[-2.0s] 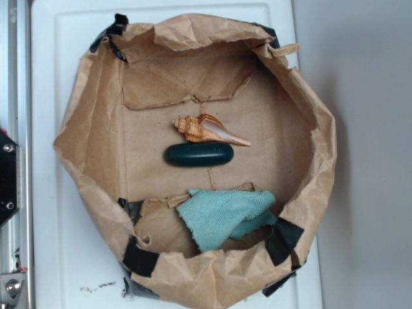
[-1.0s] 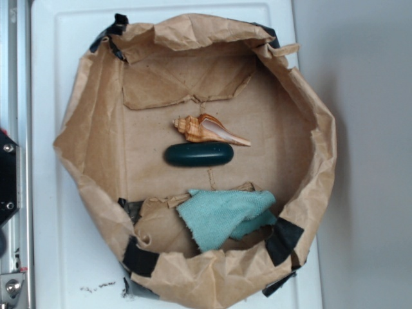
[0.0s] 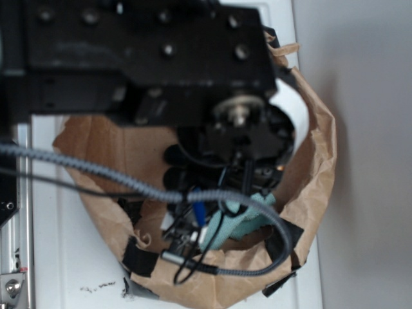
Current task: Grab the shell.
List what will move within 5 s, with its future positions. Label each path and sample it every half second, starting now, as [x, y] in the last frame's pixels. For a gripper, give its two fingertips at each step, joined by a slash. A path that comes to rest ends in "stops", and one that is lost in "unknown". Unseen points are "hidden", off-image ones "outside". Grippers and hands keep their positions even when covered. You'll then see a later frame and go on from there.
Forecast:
orange spiral seashell: hidden [207, 130] [207, 130] [207, 130] [207, 130] [207, 130] [194, 131] [196, 135] stops
robot's right gripper: [221, 154]/[198, 223] [240, 129]/[195, 178] [246, 116]/[208, 164] [255, 112]/[219, 160] [258, 113]/[216, 155] [244, 104]/[199, 139] [228, 112]/[184, 145] [201, 129]/[168, 155] [205, 132]/[190, 145] [249, 128]/[219, 156] [262, 120]/[218, 156]

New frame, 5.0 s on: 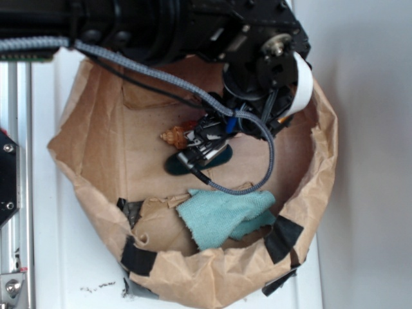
orange spiral seashell: [196, 135] [195, 131] [195, 124] [195, 124] [195, 124] [195, 124] [195, 124] [197, 125] [198, 131] [200, 128] [203, 124]
dark green oblong capsule: [198, 158] [198, 158] [198, 157] [198, 157] [198, 157] [198, 157] [198, 157] [201, 160] [207, 164] stops
robot's right gripper: [262, 120]/[218, 156] [252, 125]/[207, 157] [235, 116]/[198, 156] [239, 100]/[210, 149] [238, 100]/[209, 150] [216, 103]/[188, 151] [212, 93]/[185, 141] [210, 109]/[183, 155] [202, 122]/[174, 166] [203, 131]/[180, 166] [209, 127]/[189, 161]

